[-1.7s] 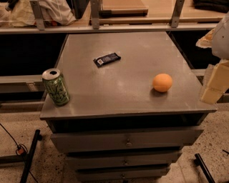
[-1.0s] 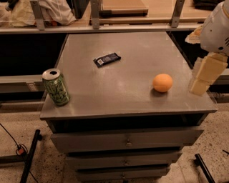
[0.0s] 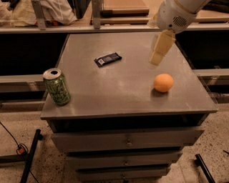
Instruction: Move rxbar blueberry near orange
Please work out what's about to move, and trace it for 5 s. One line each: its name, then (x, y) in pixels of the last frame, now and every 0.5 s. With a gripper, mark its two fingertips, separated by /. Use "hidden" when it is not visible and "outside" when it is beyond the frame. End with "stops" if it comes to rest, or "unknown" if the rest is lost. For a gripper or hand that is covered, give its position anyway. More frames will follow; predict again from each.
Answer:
robot gripper with cream fingers: (152, 67)/(148, 25) (143, 65)/(141, 27) (133, 62)/(135, 28) (126, 61)/(130, 31) (121, 64)/(128, 36) (115, 67)/(125, 42) (113, 70)/(123, 45) (112, 70)/(123, 46) (111, 67)/(125, 44) (109, 65)/(125, 43) (108, 64)/(124, 43)

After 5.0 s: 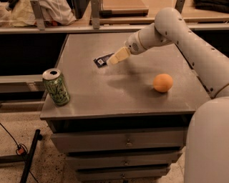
dark blue rxbar blueberry: (107, 60) (107, 60) (107, 60) (104, 60) (101, 60) (98, 60) (96, 60) stops
robot gripper with cream fingers: (108, 64)/(124, 43) (109, 66)/(123, 46) (109, 66)/(119, 50) (109, 62)/(113, 53) (109, 61)/(111, 55) (109, 60)/(110, 55) (109, 59)/(109, 56) (109, 59)/(109, 56) (109, 59)/(109, 56) (109, 59)/(109, 56) (107, 51)/(107, 48)

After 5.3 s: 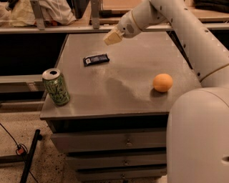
robot gripper with cream fingers: (105, 43)/(104, 39) (103, 38)/(102, 35) (104, 39)/(103, 36) (103, 46)/(102, 42) (102, 57)/(107, 36) (102, 62)/(108, 37) (102, 65)/(106, 40) (100, 66)/(106, 41) (99, 66)/(106, 41) stops

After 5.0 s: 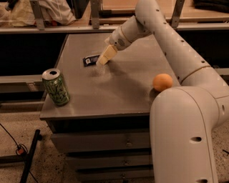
dark blue rxbar blueberry: (96, 60) (96, 60) (96, 60) (96, 60) (96, 60) (95, 60) (96, 59) (97, 59) (99, 59) (102, 59) (108, 59)
robot gripper with cream fingers: (98, 65)/(105, 41) (98, 65)/(105, 41) (98, 66)/(106, 43) (97, 67)/(105, 46) (96, 65)/(102, 51) (96, 62)/(100, 54) (96, 61)/(99, 54) (97, 61)/(100, 54) (100, 61)/(102, 53) (103, 61)/(105, 54) (110, 61)/(112, 53)

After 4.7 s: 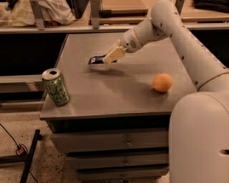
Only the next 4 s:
dark blue rxbar blueberry: (103, 59) (111, 59) (120, 58) (130, 57) (141, 55) (145, 56) (145, 57) (144, 60) (145, 68)
robot gripper with cream fingers: (104, 61)/(106, 54) (113, 61)/(115, 52) (121, 61)/(124, 51) (132, 60)/(134, 49) (143, 59)/(144, 47) (149, 59)/(148, 47) (149, 58)/(148, 46) (149, 59)/(148, 42) (153, 65)/(150, 34)

